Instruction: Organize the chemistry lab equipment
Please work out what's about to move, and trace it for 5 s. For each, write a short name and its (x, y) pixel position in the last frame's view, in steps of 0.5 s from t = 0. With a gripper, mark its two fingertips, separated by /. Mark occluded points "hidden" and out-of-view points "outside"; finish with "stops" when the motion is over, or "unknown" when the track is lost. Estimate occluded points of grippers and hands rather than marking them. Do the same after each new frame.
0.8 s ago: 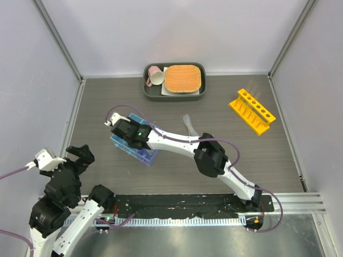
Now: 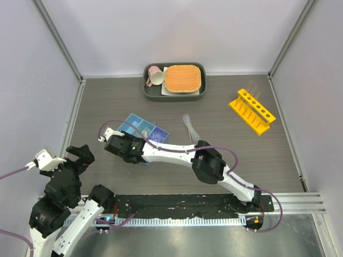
blue three-compartment organizer: (139, 139) (139, 139) (139, 139) (139, 139) (139, 139) (139, 139) (139, 139) (139, 139) (139, 139) (141, 141) (151, 149)
bundle of clear plastic pipettes: (190, 128) (190, 128) (190, 128) (190, 128) (190, 128) (188, 128) (176, 127) (166, 129) (164, 141) (166, 144) (166, 143)
robot's left gripper: (68, 158)/(85, 144) (68, 158)/(86, 144) (72, 155)/(91, 144) (72, 155)/(91, 144) (73, 155)/(91, 144) (80, 151)/(100, 141) (95, 137)/(116, 129) (98, 136)/(114, 124) (106, 136)/(116, 122) (116, 142)/(123, 128) (122, 153)/(127, 138)
robot's right gripper: (135, 143)/(137, 138) (148, 114)/(155, 109) (182, 116)/(192, 111) (188, 128)/(199, 124) (185, 129)/(195, 126) (190, 128)/(191, 128) (182, 122)/(183, 121) (163, 129)/(164, 129) (161, 139)/(163, 138) (164, 144)/(165, 144) (163, 143)/(165, 142)

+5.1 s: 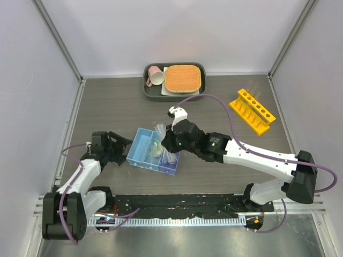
blue three-compartment organizer: (154, 152) (165, 154) stops
bundle of clear plastic pipettes: (166, 143) (162, 145) (151, 145) (148, 147) (150, 150) stops
robot's left gripper: (126, 156)/(132, 142) (139, 158)/(146, 145) (126, 134)/(138, 124) (106, 139)/(124, 132) (105, 141)/(123, 135) (106, 143)/(124, 137) (103, 143)/(122, 136) (103, 144)/(123, 138) (107, 136)/(127, 132) (106, 125)/(126, 120) (104, 126)/(124, 121)
robot's right gripper: (163, 143)/(164, 142) (161, 144)/(162, 144) (145, 141)/(146, 141) (148, 145)/(149, 145) (152, 151)/(153, 151) (150, 153)/(153, 153) (147, 148)/(156, 149) (150, 134)/(163, 136) (181, 119)/(201, 122) (211, 115)/(232, 119) (224, 115)/(246, 121)

